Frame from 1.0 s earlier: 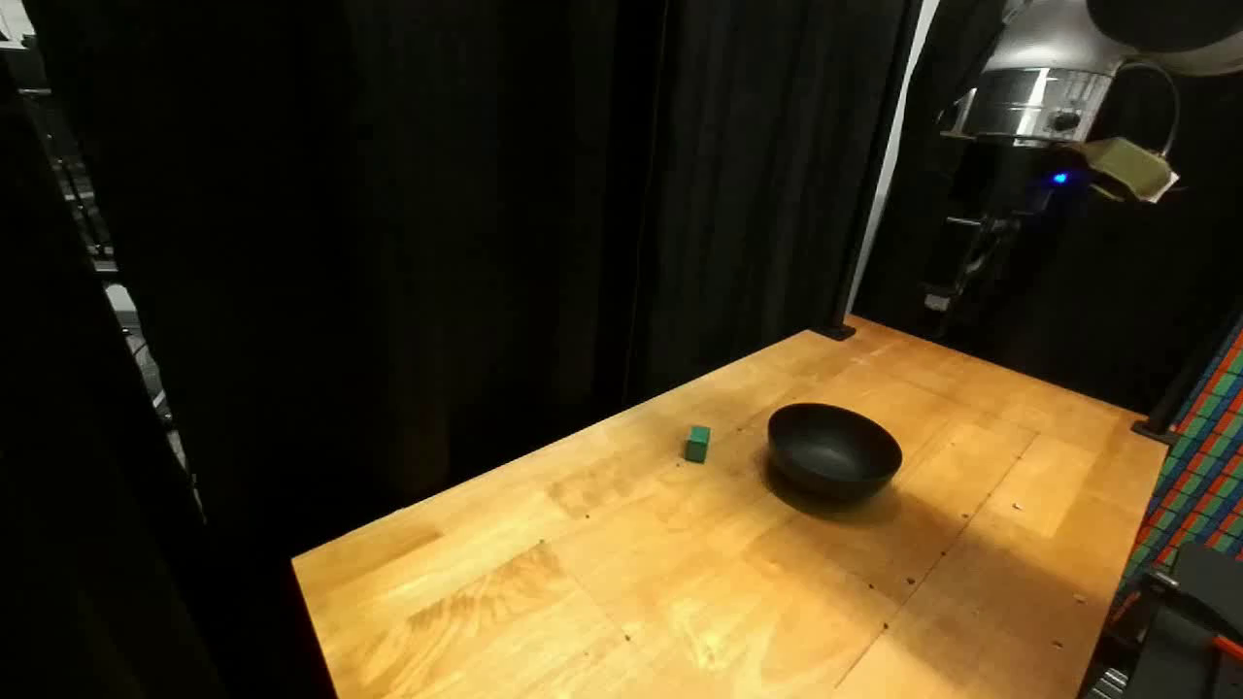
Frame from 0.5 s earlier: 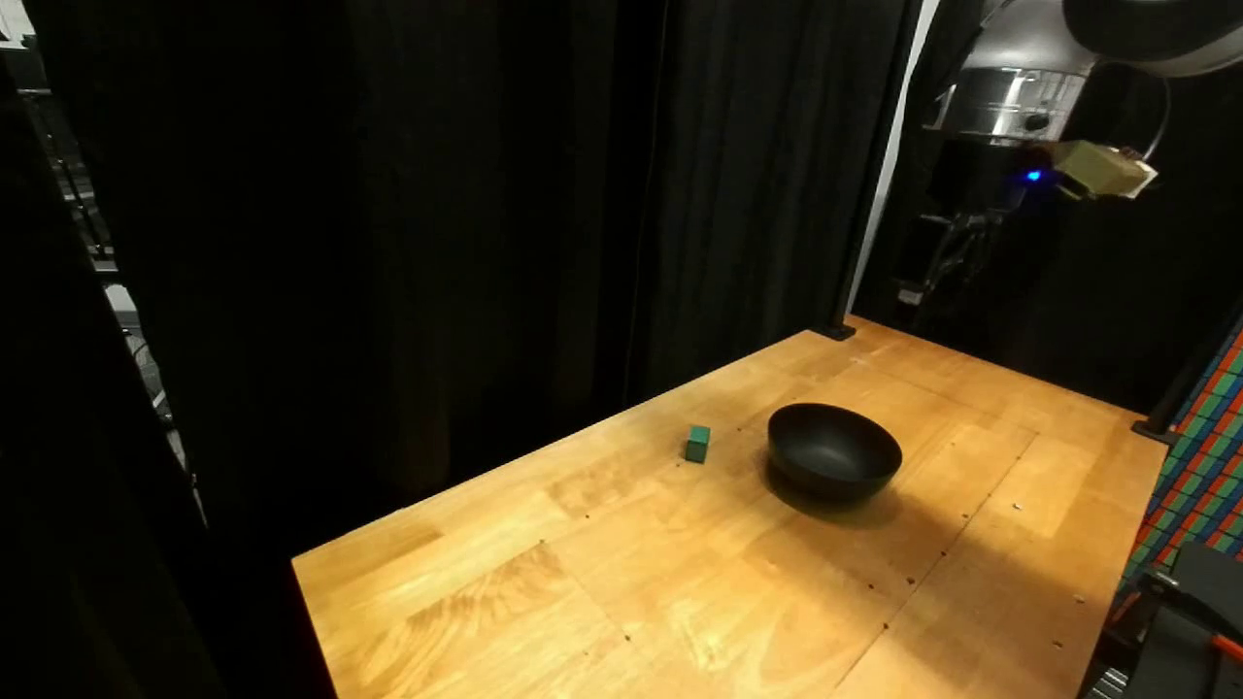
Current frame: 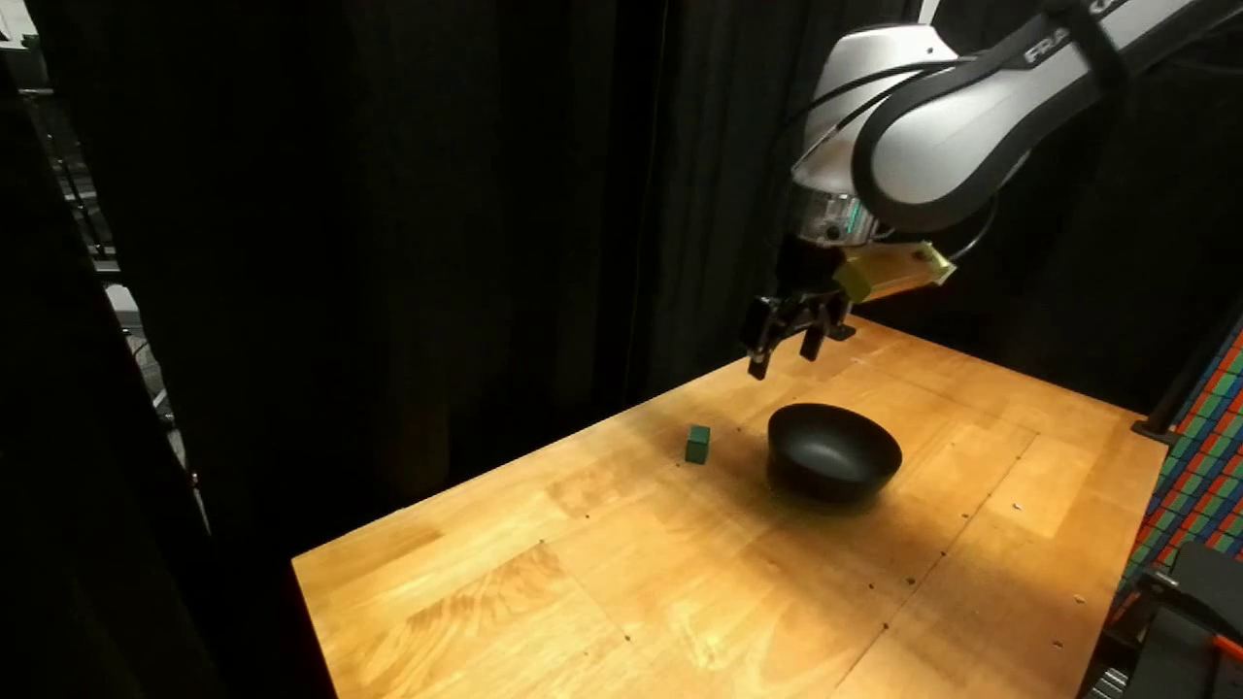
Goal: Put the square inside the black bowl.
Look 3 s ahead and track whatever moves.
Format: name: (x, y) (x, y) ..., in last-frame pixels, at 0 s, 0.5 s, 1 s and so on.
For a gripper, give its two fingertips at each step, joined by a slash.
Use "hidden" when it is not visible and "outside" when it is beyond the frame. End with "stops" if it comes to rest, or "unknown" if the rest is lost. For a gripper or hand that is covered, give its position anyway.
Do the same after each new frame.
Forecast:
green cube: (697, 445) (697, 445) (697, 445) (697, 445) (704, 410) (764, 380) (826, 432)
gripper: (809, 356)/(762, 375) (749, 404)/(701, 421) (724, 428)/(676, 443) (713, 443)/(686, 451) (717, 423)/(690, 432) (782, 357)/(754, 369) (849, 385)/(808, 400)

